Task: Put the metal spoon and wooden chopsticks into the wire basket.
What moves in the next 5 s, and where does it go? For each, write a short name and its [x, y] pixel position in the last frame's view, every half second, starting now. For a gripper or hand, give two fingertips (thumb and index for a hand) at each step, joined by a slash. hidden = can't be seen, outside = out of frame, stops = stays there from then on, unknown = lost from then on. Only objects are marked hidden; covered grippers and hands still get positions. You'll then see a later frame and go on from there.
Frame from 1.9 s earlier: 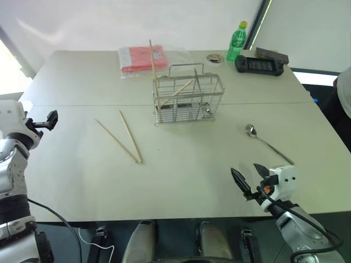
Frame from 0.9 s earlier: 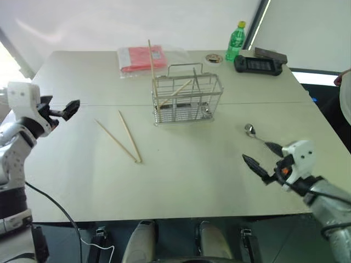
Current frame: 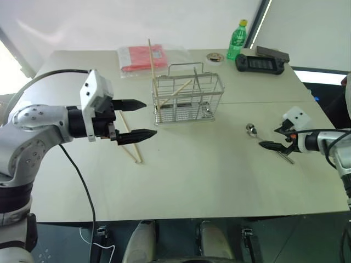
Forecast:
metal spoon: [268, 144] [268, 144] [268, 144] [267, 144] [257, 126] [230, 81] [202, 54] [199, 78] [203, 89] [207, 89] [208, 89]
left gripper: [157, 131]/[147, 105] [156, 129]/[145, 103] [157, 126]/[145, 101] [157, 124]/[145, 98] [156, 121]/[144, 95] [154, 115]/[141, 89] [152, 110]/[138, 84] [143, 98]/[125, 75] [126, 90]/[105, 78] [110, 110]/[89, 104] [110, 119]/[91, 121]
right gripper: [258, 143]/[274, 130] [252, 146]/[264, 131] [255, 144]/[263, 134] [257, 141]/[261, 137] [248, 122]/[250, 120] [225, 78]/[227, 76] [199, 49]/[201, 48] [215, 30]/[230, 25] [223, 78]/[237, 62] [222, 136]/[229, 112] [222, 152]/[227, 127]
human hand: [344, 85]/[341, 83] [342, 85]/[339, 82] [344, 86]/[341, 83] [345, 86]/[343, 84] [340, 86]/[334, 84] [337, 86]/[330, 82] [330, 84]/[321, 79] [336, 81]/[329, 77] [341, 84]/[334, 81] [342, 88]/[335, 86] [338, 89]/[329, 85]

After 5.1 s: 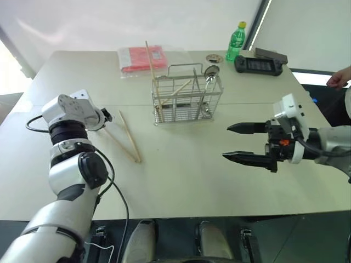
wooden chopstick: [116, 141] [110, 145] [102, 24] [156, 34] [158, 54] [159, 74] [159, 79] stops
wooden chopstick: [131, 136] [131, 136] [131, 136] [131, 136] [131, 136] [131, 136] [131, 136] [131, 136] [135, 136] [112, 112] [122, 52]
left gripper: [111, 120]/[92, 124] [99, 125]/[96, 126] [81, 0]/[77, 0] [157, 0]/[154, 0] [159, 21]/[156, 20] [169, 25]/[152, 22] [111, 35]/[86, 30] [119, 92]/[99, 89] [129, 120]/[119, 119] [105, 89]/[101, 89] [114, 26]/[110, 26]
right gripper: [222, 155]/[227, 129] [222, 150]/[228, 125] [222, 151]/[229, 127] [224, 147]/[234, 124] [226, 143]/[237, 121] [225, 137]/[237, 116] [221, 135]/[233, 116] [216, 134]/[228, 115] [214, 135]/[225, 116] [215, 138]/[226, 119] [216, 138]/[227, 119]
human hand: [337, 89]/[327, 84] [347, 90]/[342, 88] [345, 93]/[339, 90] [340, 94]/[332, 90] [340, 96]/[332, 93] [341, 96]/[334, 94] [341, 99]/[333, 96] [342, 100]/[334, 98] [343, 102]/[336, 99] [343, 102]/[337, 99] [343, 96]/[337, 94]

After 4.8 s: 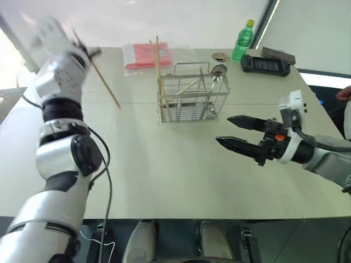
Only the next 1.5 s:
wooden chopstick: [97, 68] [161, 26] [164, 59] [159, 80]
left gripper: [82, 44]/[78, 43] [162, 0]/[158, 0] [167, 36]/[163, 35] [164, 35]/[144, 27]
human hand: [343, 100]/[336, 98] [344, 90]/[338, 88] outside outside

